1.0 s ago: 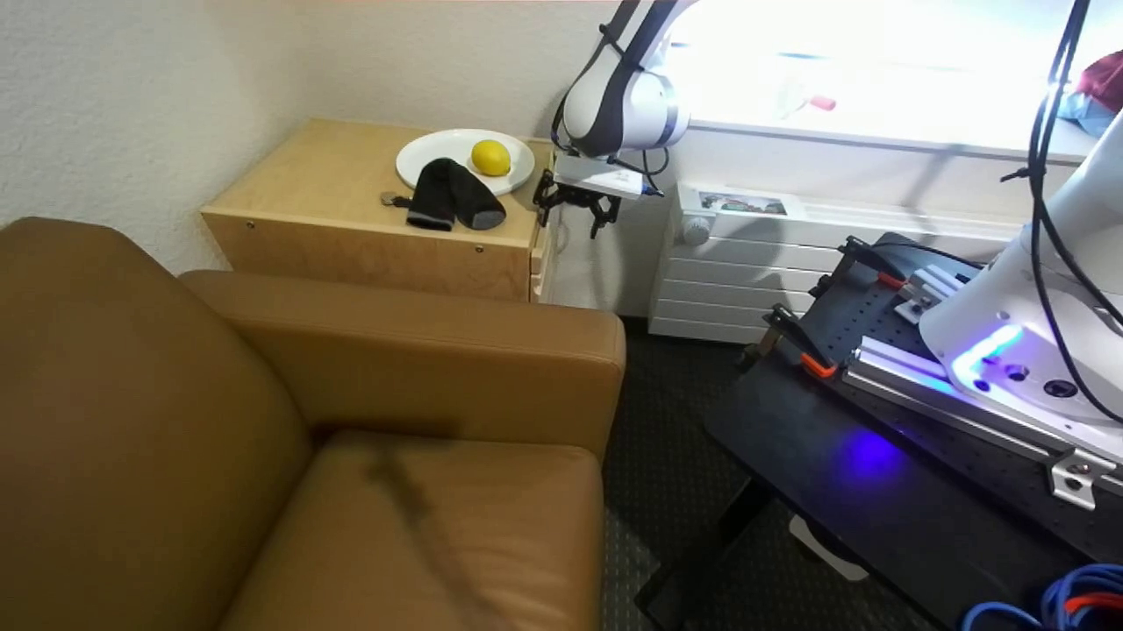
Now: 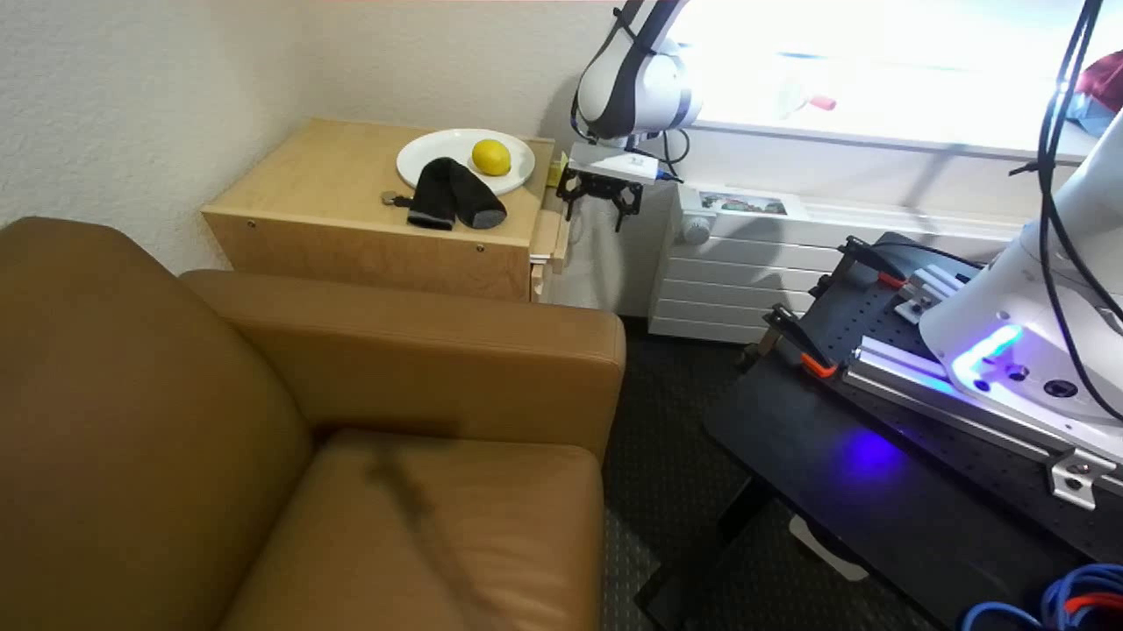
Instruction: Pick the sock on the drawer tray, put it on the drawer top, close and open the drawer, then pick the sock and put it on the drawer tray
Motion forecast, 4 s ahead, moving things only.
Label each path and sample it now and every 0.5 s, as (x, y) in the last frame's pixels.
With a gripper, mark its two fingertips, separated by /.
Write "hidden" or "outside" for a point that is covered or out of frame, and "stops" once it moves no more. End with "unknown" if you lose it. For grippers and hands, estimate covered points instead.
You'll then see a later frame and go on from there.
gripper: (614, 228)/(570, 219) (701, 266)/(659, 261) (714, 223)/(673, 215) (704, 157)/(660, 149) (694, 131)/(646, 122) (678, 165)/(630, 164) (622, 209)/(574, 206) (605, 226)/(560, 223) (606, 223)/(561, 221)

